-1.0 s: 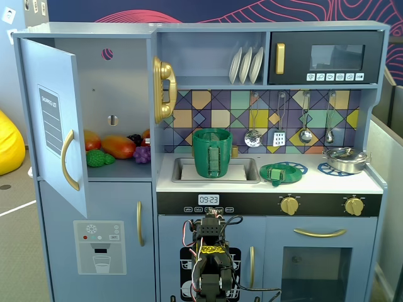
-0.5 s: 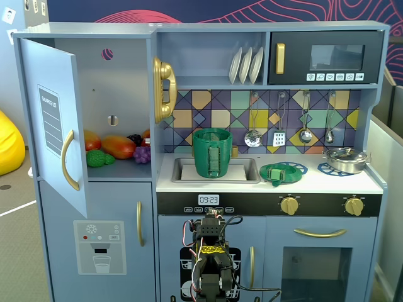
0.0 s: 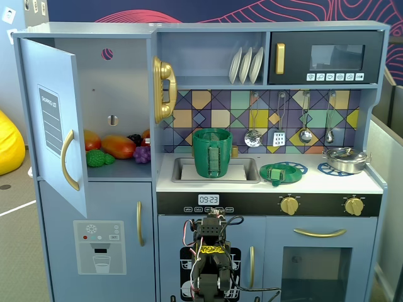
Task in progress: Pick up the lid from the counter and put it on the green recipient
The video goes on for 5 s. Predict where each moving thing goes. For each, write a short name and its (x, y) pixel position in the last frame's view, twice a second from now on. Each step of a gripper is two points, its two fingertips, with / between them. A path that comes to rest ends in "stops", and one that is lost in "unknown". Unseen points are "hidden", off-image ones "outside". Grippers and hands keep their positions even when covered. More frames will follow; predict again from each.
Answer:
green round lid: (281, 174) (281, 174) (281, 174) (281, 174) (281, 174) (281, 174) (272, 165) (249, 144) (226, 122) (210, 121) (212, 124)
black robot gripper: (211, 235)/(217, 235) (234, 215)/(245, 217) (257, 194)/(272, 198) (255, 177)/(282, 184) (261, 176)/(282, 180) (267, 174)/(283, 177) (262, 164)/(274, 166) (242, 143)/(253, 144) (221, 121)/(232, 122) (207, 119)/(217, 120) (207, 121)/(218, 121)

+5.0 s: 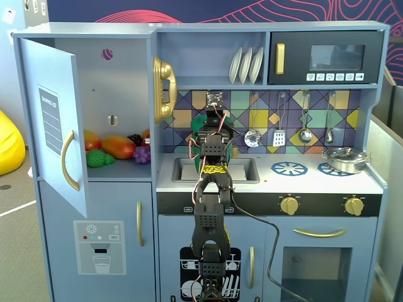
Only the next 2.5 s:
green round lid: (212, 124) (212, 133) stops
black robot gripper: (207, 121)/(218, 121) (209, 132)/(220, 133) (198, 125)/(221, 128) (194, 137)/(221, 140) (201, 177)/(220, 179) (208, 217)/(218, 217)

